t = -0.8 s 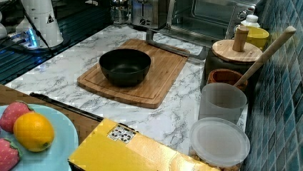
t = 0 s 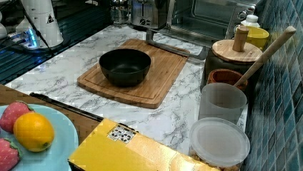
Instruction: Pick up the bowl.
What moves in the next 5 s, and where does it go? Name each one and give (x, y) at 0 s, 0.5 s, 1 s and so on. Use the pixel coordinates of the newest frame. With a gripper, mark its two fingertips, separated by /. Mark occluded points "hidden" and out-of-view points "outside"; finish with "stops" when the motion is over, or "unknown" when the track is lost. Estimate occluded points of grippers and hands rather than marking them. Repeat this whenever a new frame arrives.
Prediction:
black bowl: (125, 68) (125, 68) (125, 68) (125, 68) (125, 68) (125, 68) (125, 68) (126, 67) (127, 65) (130, 60) (142, 39)
black robot gripper: outside (117, 25)/(133, 27) (99, 43)/(116, 44) (92, 55)/(109, 53) (92, 62)/(110, 57) (93, 68)/(111, 61) (94, 70)/(112, 63) (96, 71)/(111, 65) (99, 71)/(108, 67) (104, 66)/(107, 64) (116, 46)/(119, 44)

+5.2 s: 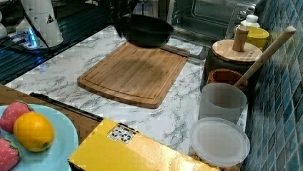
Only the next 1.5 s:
black bowl: (147, 31) (166, 7) (168, 4) (170, 1)
black robot gripper: (120, 37)/(124, 35) (140, 12)/(143, 11) (141, 7)/(145, 6) (143, 3)/(146, 2)

